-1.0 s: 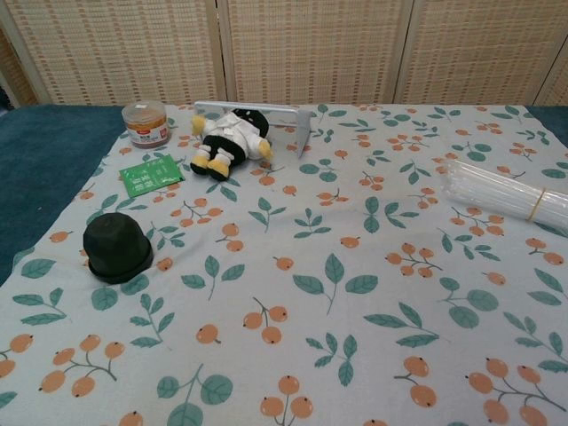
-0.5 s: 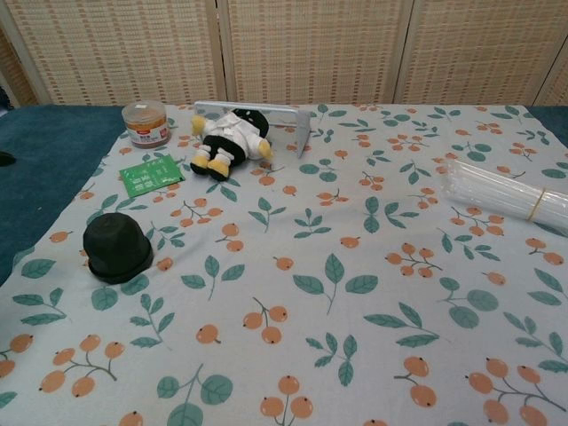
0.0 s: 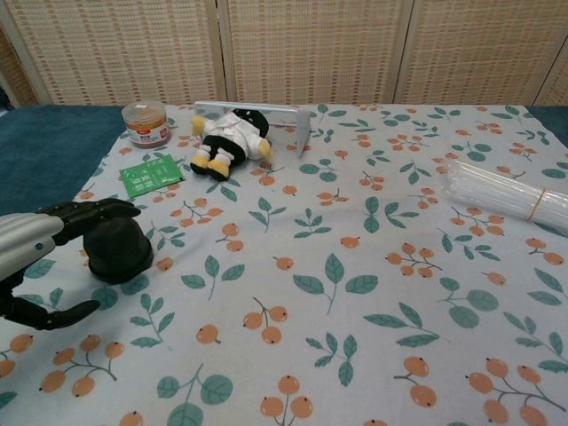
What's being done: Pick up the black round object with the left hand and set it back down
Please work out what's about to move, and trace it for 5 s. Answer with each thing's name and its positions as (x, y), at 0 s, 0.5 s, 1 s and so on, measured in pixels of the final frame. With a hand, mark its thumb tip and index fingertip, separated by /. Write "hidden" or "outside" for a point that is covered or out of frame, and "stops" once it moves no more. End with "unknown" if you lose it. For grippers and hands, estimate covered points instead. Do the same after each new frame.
black dice cup: (116, 245) (116, 240) (115, 229) (115, 225) (109, 220) (106, 204) (108, 185) (97, 155) (41, 150) (104, 207) (115, 237)
black round dice tray: (121, 260) (121, 255) (120, 243) (119, 239) (114, 234) (111, 209) (107, 167) (94, 136) (51, 164) (108, 223) (117, 254)
left robot hand: (99, 304)/(140, 212) (111, 298)/(147, 216) (116, 280)/(146, 203) (121, 270)/(145, 213) (112, 253)/(138, 208) (103, 217)/(134, 198) (88, 165)/(133, 212) (74, 135)/(123, 186) (40, 165)/(67, 122) (105, 237)/(139, 198) (114, 270)/(154, 230)

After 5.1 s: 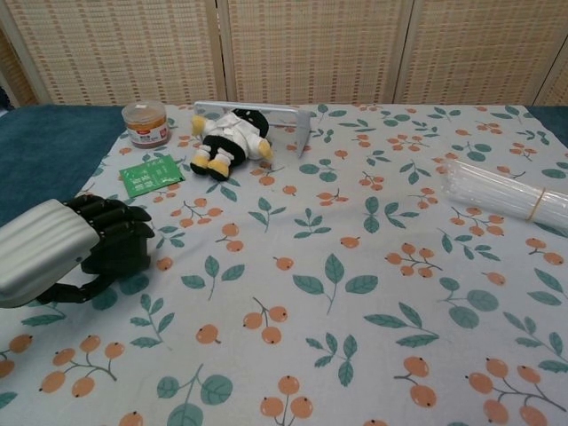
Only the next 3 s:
black dice cup: (115, 242) (112, 262) (105, 273) (103, 275) (99, 274) (95, 252) (68, 235)
black round dice tray: (116, 258) (114, 277) (110, 285) stops
left robot hand: (113, 275)/(154, 234) (113, 312)/(162, 243) (95, 319)/(144, 240) (91, 313)/(138, 246) (97, 305)/(135, 257) (100, 276)/(127, 235) (74, 255)/(99, 218)

